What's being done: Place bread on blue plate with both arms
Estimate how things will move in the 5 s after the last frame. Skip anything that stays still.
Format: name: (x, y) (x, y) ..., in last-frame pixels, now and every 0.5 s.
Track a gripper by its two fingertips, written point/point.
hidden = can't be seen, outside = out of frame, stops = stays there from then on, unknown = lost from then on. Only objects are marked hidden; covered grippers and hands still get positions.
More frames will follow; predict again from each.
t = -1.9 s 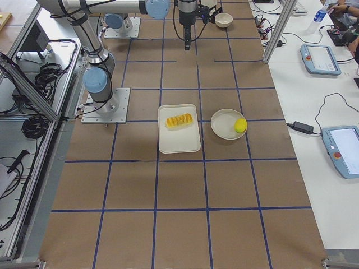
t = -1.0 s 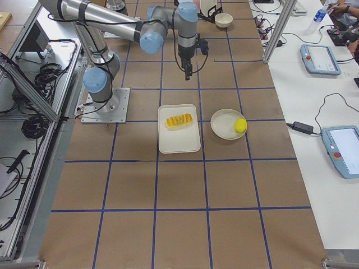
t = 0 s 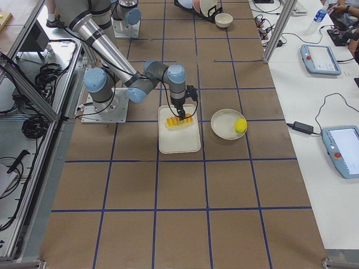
yellow ridged bread loaf: (179, 120) (179, 120) (179, 120) (179, 120) (175, 107) (172, 95) (170, 81) (170, 63) (173, 49) (178, 38) (181, 34)
blue plate: (186, 1) (186, 1) (186, 1) (186, 1) (186, 1) (186, 1) (186, 1) (186, 1) (187, 2) (191, 3) (193, 13)
left gripper: (183, 120)/(182, 116) (184, 124)/(183, 119) (183, 123)/(182, 119) (182, 123)/(181, 118) (178, 110)/(178, 105) (175, 97)/(174, 93) (172, 83)/(172, 79) (173, 66)/(172, 62) (175, 52)/(175, 48) (181, 41)/(181, 37) (184, 37)/(184, 33)

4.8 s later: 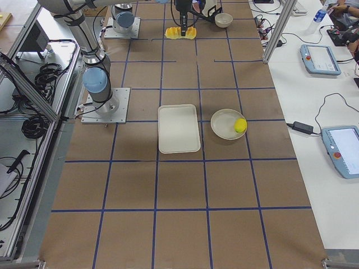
yellow ridged bread loaf: (181, 33) (182, 36) (184, 39) (191, 48) (196, 53) (196, 56) stops
blue plate: (192, 4) (193, 22) (193, 39) (195, 53) stops
left gripper: (183, 36)/(183, 32) (185, 39)/(185, 35) (187, 43)/(187, 38) (194, 50)/(194, 47) (198, 56)/(198, 52) (198, 58)/(198, 54) (197, 58)/(197, 55) (197, 58)/(197, 54) (200, 56)/(200, 52) (203, 54)/(203, 50) (203, 52)/(203, 49)
right gripper: outside outside (196, 29)/(196, 27) (196, 43)/(196, 41) (197, 46)/(197, 44) (197, 47)/(197, 45) (196, 46)/(196, 44) (196, 44)/(196, 42) (195, 40)/(195, 37) (195, 35)/(195, 32) (195, 32)/(195, 29)

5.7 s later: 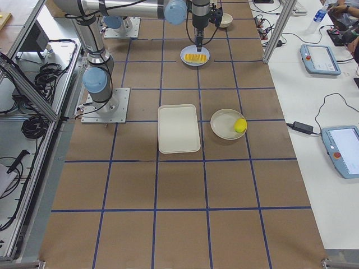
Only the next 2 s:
left gripper: (199, 52)/(199, 48) (195, 48)/(195, 44) (192, 45)/(192, 42) stops

